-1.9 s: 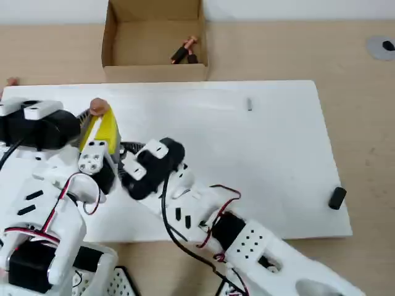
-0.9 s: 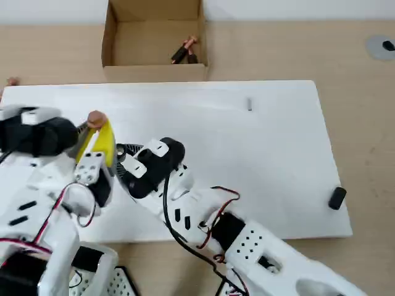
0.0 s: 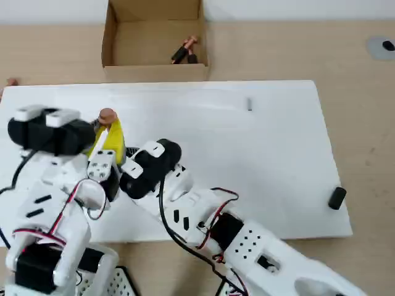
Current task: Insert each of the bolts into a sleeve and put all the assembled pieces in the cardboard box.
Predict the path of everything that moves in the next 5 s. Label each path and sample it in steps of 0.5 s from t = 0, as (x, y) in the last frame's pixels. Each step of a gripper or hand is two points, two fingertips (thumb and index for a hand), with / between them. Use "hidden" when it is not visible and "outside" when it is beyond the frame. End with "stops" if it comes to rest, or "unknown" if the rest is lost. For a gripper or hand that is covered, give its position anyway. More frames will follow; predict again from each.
copper bolt: (109, 122) (109, 138) (113, 149) (123, 146) hidden hidden hidden hidden hidden hidden hidden
left gripper: (102, 120)/(117, 117) (101, 136)/(116, 134) (100, 144)/(120, 144) (89, 146)/(117, 147) (59, 165)/(87, 159) (42, 179)/(70, 166) (48, 179)/(76, 170) (46, 177)/(73, 168) (54, 164)/(80, 154) (61, 156)/(86, 142) (66, 163)/(87, 143)
right gripper: (113, 160)/(122, 149) (113, 161)/(121, 149) (113, 160)/(122, 149) (119, 154)/(129, 143) (152, 97)/(162, 90) (173, 49)/(185, 46) (177, 60)/(194, 55) (193, 59)/(212, 54) (279, 81)/(298, 82) (346, 117)/(365, 123) (333, 171)/(352, 181)

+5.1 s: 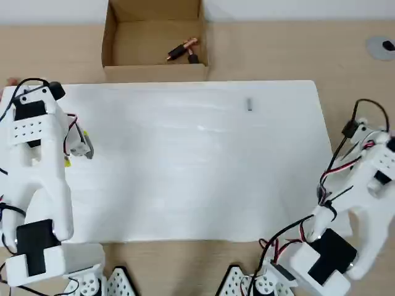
left gripper: (67, 164)/(88, 143) (68, 176)/(85, 154) (60, 163)/(79, 141) (59, 162)/(79, 141) (57, 162)/(79, 142) (55, 162)/(77, 144) (51, 162)/(72, 148) (49, 164)/(70, 152) (48, 162)/(68, 151) (23, 155)/(37, 139) (43, 157)/(56, 137)
right gripper: (330, 182)/(350, 193) (329, 189)/(349, 199) (327, 191)/(346, 201) (329, 192)/(345, 201) (330, 194)/(344, 202) (331, 194)/(344, 202) (331, 194)/(344, 202) (330, 194)/(343, 202) (310, 170)/(323, 173) (265, 154)/(278, 150) (251, 160)/(264, 156)

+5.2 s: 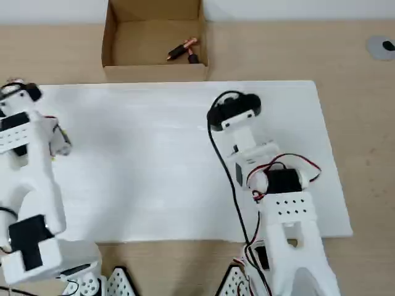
copper bolt: (6, 89) (6, 89) (6, 89) (6, 89) (6, 89) (6, 89) (6, 89) (6, 89) (6, 89) (20, 100) (54, 126)
left gripper: (51, 158)/(64, 137) (62, 162)/(78, 145) (56, 161)/(69, 151) (55, 164)/(63, 159) (60, 175)/(67, 170) stops
right gripper: (246, 162)/(259, 158) (237, 169)/(250, 164) (233, 171)/(246, 167) (229, 175)/(242, 171) stops
hand on the left: outside outside outside outside outside outside outside outside outside (12, 108)/(15, 98) (30, 134)/(47, 113)

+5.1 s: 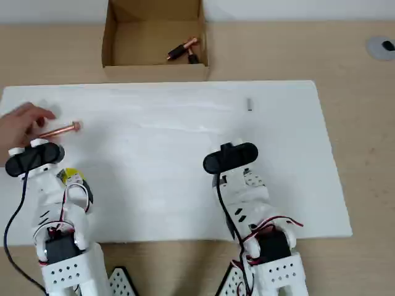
copper bolt: (60, 131) (60, 136) (60, 139) (60, 139) (60, 139) (60, 139) (60, 139) (60, 139) hidden hidden hidden
left gripper: (60, 175)/(67, 170) (60, 175)/(67, 170) (60, 175)/(68, 170) (63, 174)/(71, 169) (70, 171)/(77, 167) (74, 171)/(81, 166) (75, 171)/(82, 166) (76, 175)/(83, 170) (72, 169)/(81, 165) (68, 155)/(83, 155) (65, 142)/(86, 148)

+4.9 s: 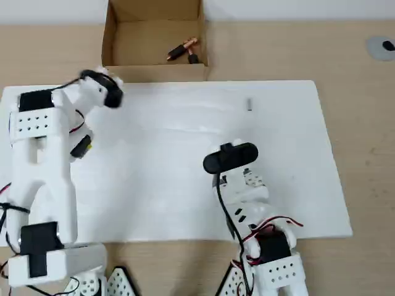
copper bolt: hidden (60, 139) (60, 139) (60, 139) (60, 139) (58, 141) (45, 152) hidden hidden (25, 187) (23, 185)
left gripper: (67, 143)/(88, 147) (62, 137)/(82, 149) (61, 133)/(80, 150) (58, 130)/(74, 149) (53, 127)/(66, 145) (54, 124)/(65, 139) (57, 124)/(68, 136) (39, 147)/(52, 152) (15, 176)/(32, 173) (7, 185)/(21, 178) (10, 191)/(24, 182)

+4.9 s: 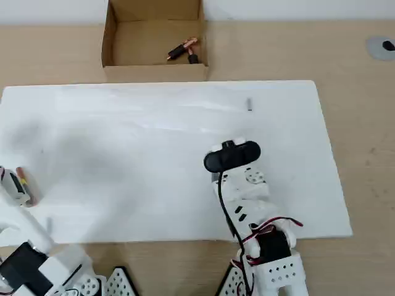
copper bolt: (26, 187) (13, 180) hidden hidden hidden hidden (2, 91) (2, 91) hidden (83, 131) (84, 131)
left gripper: (10, 191)/(24, 182) (7, 187)/(19, 180) (4, 179)/(11, 173) (29, 181)/(43, 175) (57, 176)/(70, 170) (60, 173)/(70, 169) stops
right gripper: (226, 170)/(239, 166) (226, 170)/(239, 166) (226, 170)/(239, 166) (227, 173)/(240, 169) (228, 182)/(241, 178) stops
hand on the left: outside outside outside outside outside outside outside (1, 94)/(14, 84) (27, 115)/(32, 97) (25, 115)/(31, 101) outside

